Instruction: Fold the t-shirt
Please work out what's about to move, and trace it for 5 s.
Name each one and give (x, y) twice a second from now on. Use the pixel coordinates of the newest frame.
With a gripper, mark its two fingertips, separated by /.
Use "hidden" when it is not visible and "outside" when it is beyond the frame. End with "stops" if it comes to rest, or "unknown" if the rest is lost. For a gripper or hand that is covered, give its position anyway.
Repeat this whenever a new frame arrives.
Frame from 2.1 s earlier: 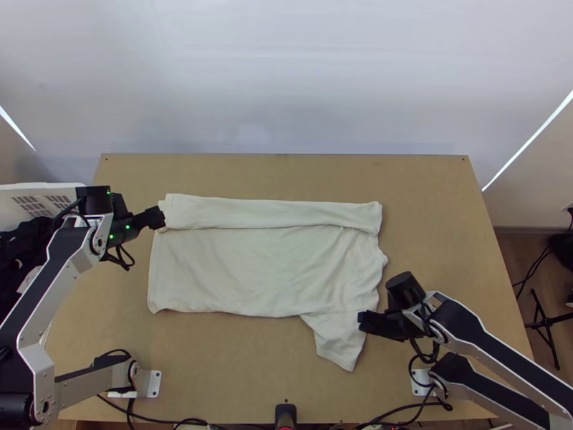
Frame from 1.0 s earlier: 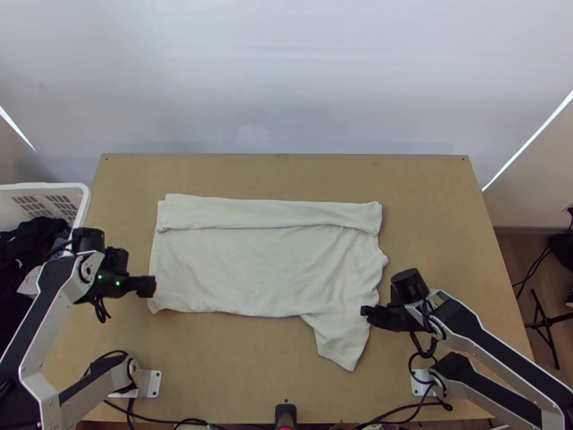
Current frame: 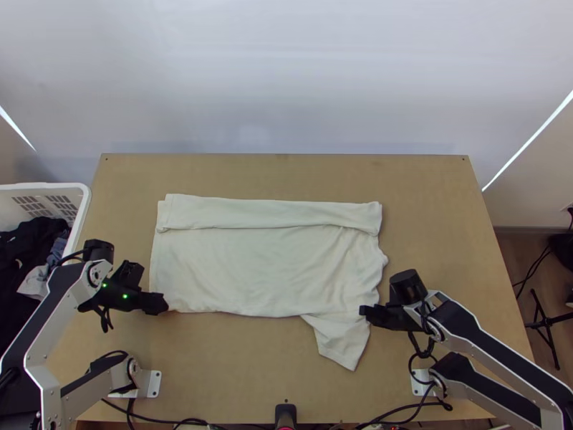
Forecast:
cream t-shirt: (272, 264) (273, 263) (274, 261) (275, 254) (272, 240) (270, 228) (269, 224) stops
robot's left gripper: (148, 307)/(168, 310) (162, 308)/(166, 309) (154, 288)/(154, 288) (151, 273)/(151, 273) (152, 245)/(152, 245) (155, 219)/(155, 219) (157, 209)/(157, 209) (146, 202)/(167, 201) (124, 208)/(143, 199) (131, 226)/(145, 217) (143, 229)/(158, 222)
robot's right gripper: (367, 318)/(367, 318) (368, 317)/(368, 317) (371, 312)/(371, 312) (370, 283)/(370, 283) (369, 252)/(369, 252) (367, 214)/(367, 214) (361, 191)/(362, 191) (353, 183)/(368, 192) (359, 163)/(383, 177) (366, 167)/(389, 182) (384, 157)/(406, 174)

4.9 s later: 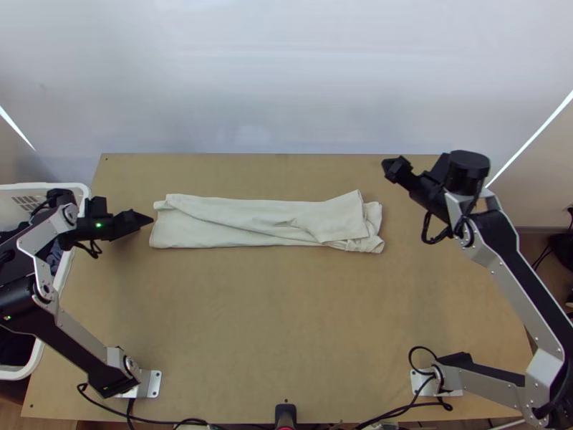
cream t-shirt: (269, 223) (269, 223) (274, 223) (221, 221) (235, 218) (254, 218) (266, 220) (271, 223) (273, 225) (272, 225) (301, 222)
robot's left gripper: (140, 228)/(154, 221) (164, 228)/(180, 223) (187, 227)/(194, 225) (129, 216)/(130, 215) (162, 198)/(163, 198) (237, 198)/(238, 198) (280, 210)/(281, 211) (306, 190)/(330, 196) (253, 151)/(277, 150) (199, 137)/(224, 132) (173, 128)/(198, 121)
robot's right gripper: (381, 159)/(403, 176) (392, 150)/(413, 168) (398, 144)/(418, 163) (404, 143)/(424, 163) (399, 147)/(418, 166) (402, 144)/(421, 163) (399, 144)/(418, 164) (376, 155)/(396, 172) (298, 189)/(322, 200) (265, 217)/(292, 218) (294, 219)/(321, 219)

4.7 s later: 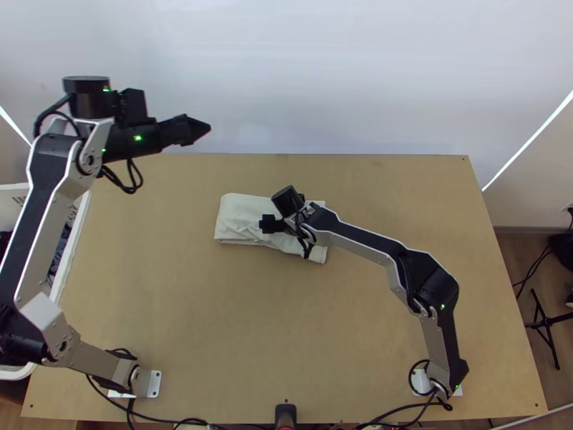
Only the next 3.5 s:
cream t-shirt: (272, 225) (321, 220) (397, 218) (418, 219) stops
robot's left gripper: (186, 134)/(211, 128) (169, 123)/(194, 116) (167, 121)/(192, 113) (161, 120)/(186, 112) (96, 119)/(133, 114) (13, 180)/(62, 173) (46, 238)/(92, 234) (108, 254)/(144, 254)
robot's right gripper: (270, 222)/(297, 222) (316, 218)/(343, 220) (390, 213)/(417, 222) (421, 195)/(450, 206) (437, 139)/(484, 142) (496, 185)/(559, 182) (438, 246)/(484, 237) (391, 265)/(424, 255)

